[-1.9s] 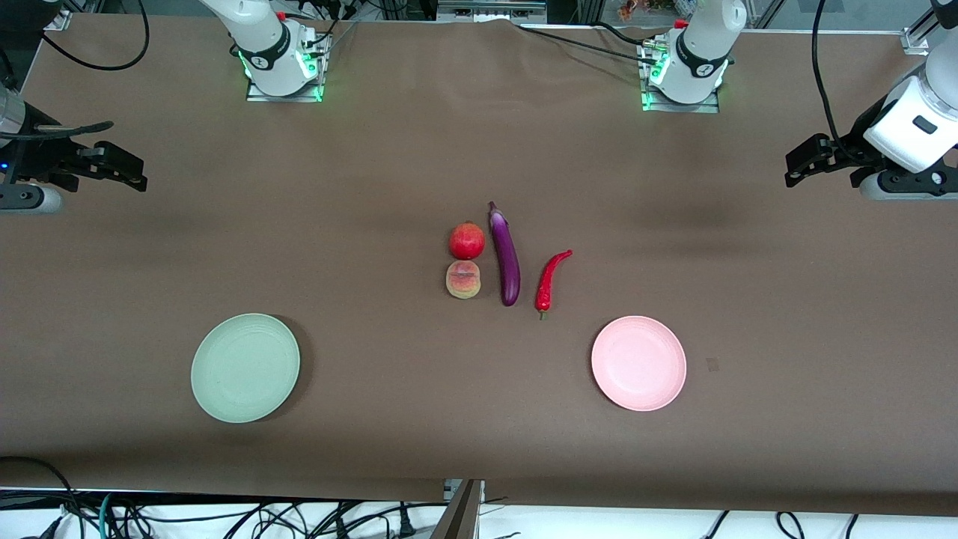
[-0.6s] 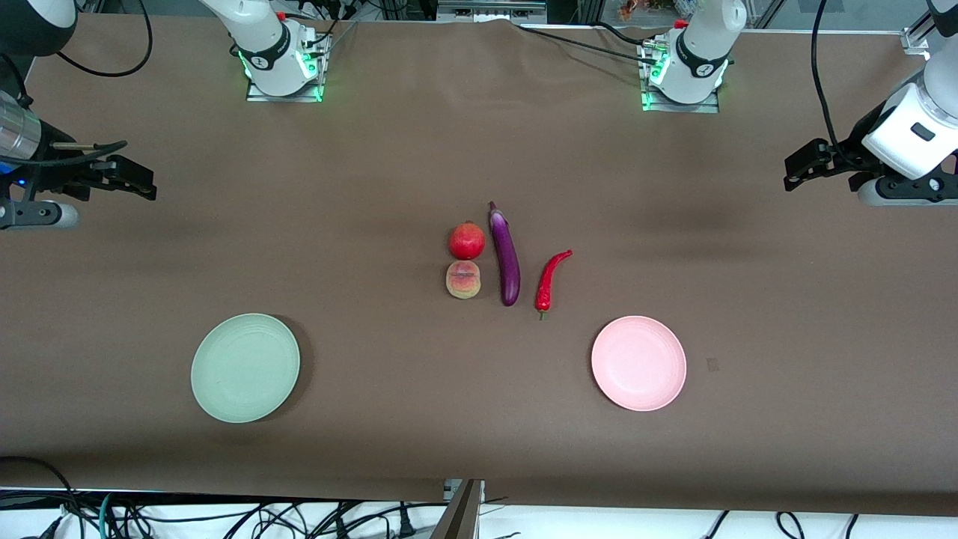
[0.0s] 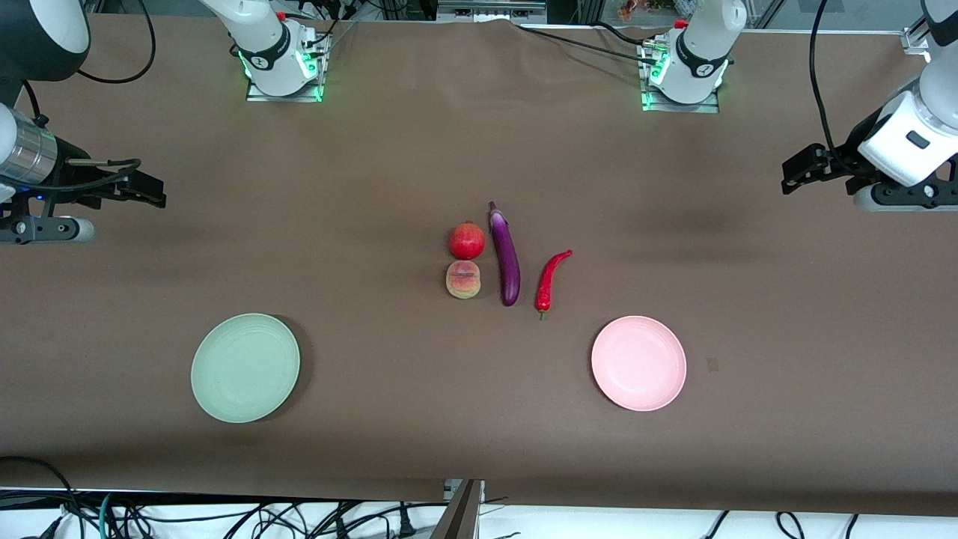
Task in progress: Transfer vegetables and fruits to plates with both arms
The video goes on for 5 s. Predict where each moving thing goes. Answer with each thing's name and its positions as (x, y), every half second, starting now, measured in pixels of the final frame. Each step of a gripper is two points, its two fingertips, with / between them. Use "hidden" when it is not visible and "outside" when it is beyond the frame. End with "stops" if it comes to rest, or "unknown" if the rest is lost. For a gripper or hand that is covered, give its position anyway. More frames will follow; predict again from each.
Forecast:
red chili pepper: (549, 280) (549, 280) (549, 280) (549, 280) hidden hidden hidden hidden (647, 323) (657, 356) (651, 370)
robot's left gripper: (785, 189)/(844, 188) (780, 193)/(839, 193) (778, 189)/(836, 189) (735, 181)/(789, 185) (645, 236)/(691, 244) (554, 265)/(595, 269) (527, 279)/(563, 281) (544, 282)/(555, 283) (605, 296)/(616, 296) (645, 357)/(657, 357) (638, 368)/(660, 369)
robot's right gripper: (102, 204)/(161, 203) (112, 210)/(169, 209) (152, 220)/(203, 217) (210, 243)/(256, 238) (244, 252)/(287, 250) (303, 263)/(345, 262) (346, 254)/(387, 251) (394, 248)/(434, 246) (439, 239)/(478, 239) stops

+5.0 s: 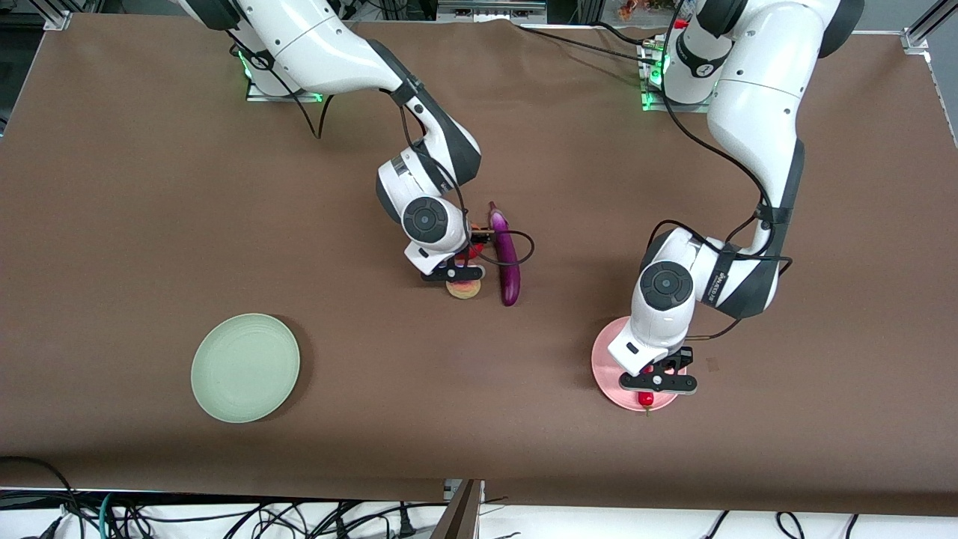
red pomegranate: (467, 241) (466, 245) (369, 292) (299, 332) (243, 366) (236, 380) stops
yellow-pink peach: (464, 279) (464, 279) (446, 270) (445, 265) (448, 262) (456, 260) (459, 255) (458, 252) (458, 252) hidden (377, 301)
purple eggplant: (506, 256) (506, 256) (506, 256) (506, 256) (509, 258) (527, 269) (590, 300) (644, 335) (641, 347) stops
robot's left gripper: (638, 368)/(660, 369) (610, 343)/(654, 341) (561, 275)/(604, 272) (502, 247)/(542, 246) (492, 241)/(526, 244) (509, 251)/(525, 252) (594, 294)/(611, 294) (646, 324)/(663, 327) (628, 338)/(644, 342) (622, 338)/(663, 349) (642, 320)/(688, 326)
robot's right gripper: (446, 240)/(483, 239) (446, 243)/(478, 241) (352, 287)/(388, 283) (235, 350)/(271, 339) (223, 371)/(259, 357) (212, 381)/(255, 366) (298, 345)/(339, 338) (418, 281)/(459, 282) (438, 262)/(477, 261) (446, 255)/(480, 254) (405, 288)/(441, 288)

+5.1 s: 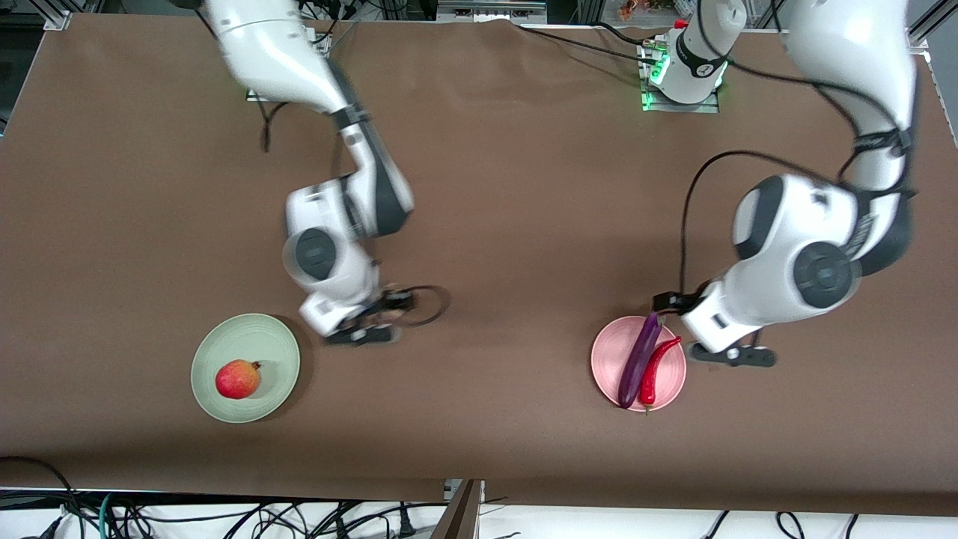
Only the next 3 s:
yellow-pink peach: (377, 301) (287, 337) (273, 355) (272, 364) stops
robot's left gripper: (661, 309)/(709, 314) (733, 251)/(789, 253) (794, 203)/(855, 202) (794, 190)/(853, 188) (793, 180)/(852, 178) stops
robot's right gripper: (366, 310)/(403, 308) (268, 346)/(305, 337) (255, 358)/(291, 347) (244, 370)/(286, 357) (195, 323)/(242, 307) (146, 261)/(201, 256) (114, 191)/(171, 189)

